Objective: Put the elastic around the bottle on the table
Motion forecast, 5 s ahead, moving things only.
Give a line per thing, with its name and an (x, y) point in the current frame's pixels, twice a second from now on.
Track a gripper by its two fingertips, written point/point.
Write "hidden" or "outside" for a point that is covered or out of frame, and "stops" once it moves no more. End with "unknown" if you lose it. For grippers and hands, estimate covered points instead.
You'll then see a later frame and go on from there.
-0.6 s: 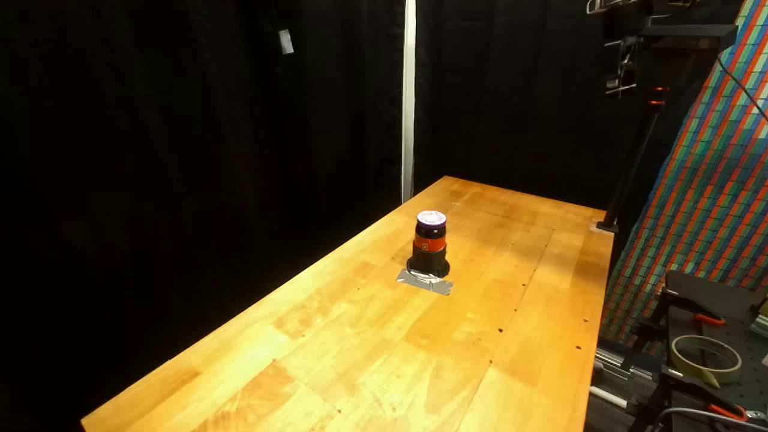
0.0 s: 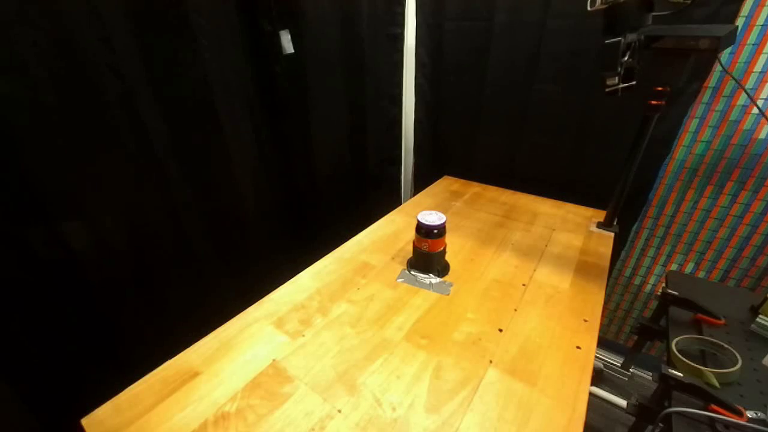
thin elastic band: (620, 86) (558, 114) (496, 142) (449, 170) (435, 194) (426, 208) (424, 215) (435, 217) (444, 223) (445, 228) (441, 232)
gripper: (629, 89)/(615, 96) (580, 108)/(567, 118) (489, 142)/(468, 153) (458, 171)/(437, 183) (446, 194)/(426, 205) (438, 208)/(419, 220) (432, 217)/(414, 230) (447, 219)/(430, 233) (461, 219)/(445, 233) (468, 228)/(453, 242) (466, 240)/(461, 247)

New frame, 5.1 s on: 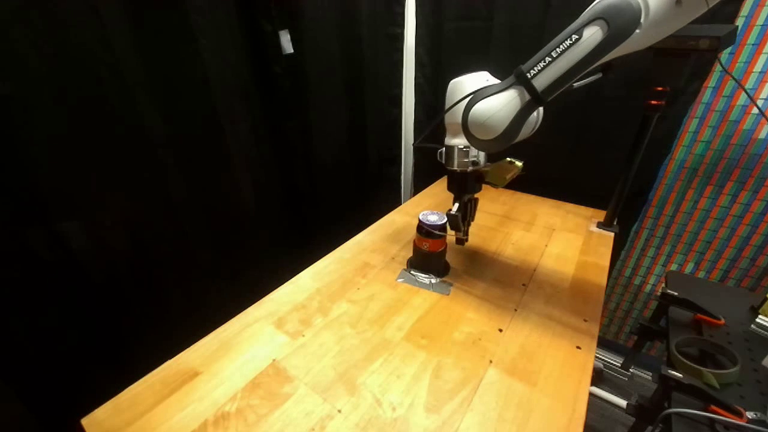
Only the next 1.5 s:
gripper: (465, 241)/(461, 244) (455, 232)/(454, 233) (452, 222)/(451, 222) (465, 217)/(465, 217)

